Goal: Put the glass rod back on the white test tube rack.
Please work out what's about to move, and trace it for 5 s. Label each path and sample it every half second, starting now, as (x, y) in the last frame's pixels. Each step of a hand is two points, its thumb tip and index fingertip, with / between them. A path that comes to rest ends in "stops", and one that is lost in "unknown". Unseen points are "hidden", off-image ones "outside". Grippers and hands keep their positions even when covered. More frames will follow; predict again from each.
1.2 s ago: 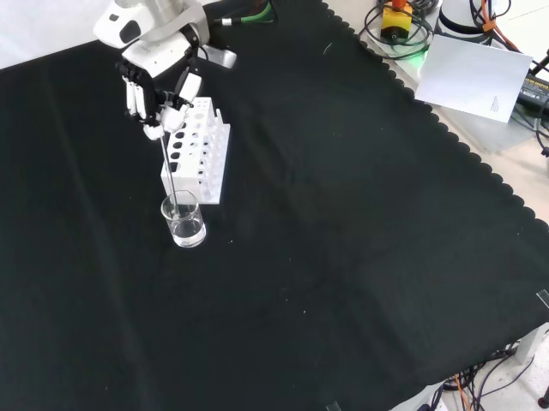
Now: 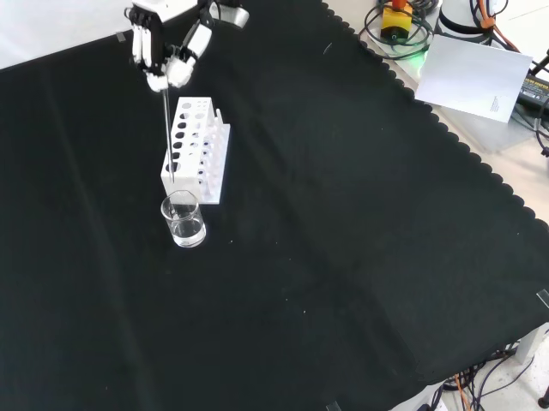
glass rod: (168, 131) (158, 106) (156, 100) (157, 99) (165, 101) (173, 106) (174, 110) (166, 114) (163, 114) (164, 113) (166, 120)
white robot hand: (172, 81)/(160, 86) (162, 54)/(150, 60) (159, 49)/(148, 53) (161, 48)/(150, 52) (170, 50)/(158, 55) (177, 56)/(166, 60) (178, 60)/(167, 65) (169, 64)/(157, 69) (167, 65)/(155, 69) (168, 65)/(156, 70) (169, 72)/(157, 78)

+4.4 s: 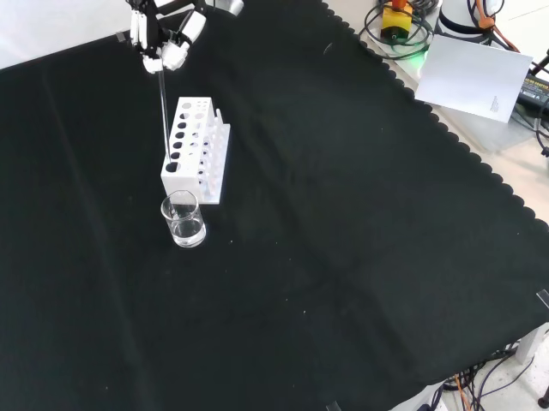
glass rod: (164, 112) (166, 119) (168, 125) (170, 132) (171, 138) (172, 145) (173, 149) (174, 148) stops
white robot hand: (168, 63)/(156, 69) (169, 71)/(157, 76) (170, 78)/(158, 84) (171, 86)/(160, 92) (170, 93)/(160, 99) (170, 100)/(160, 107) (170, 104)/(160, 111) (171, 103)/(161, 110) (174, 103)/(163, 110) stops

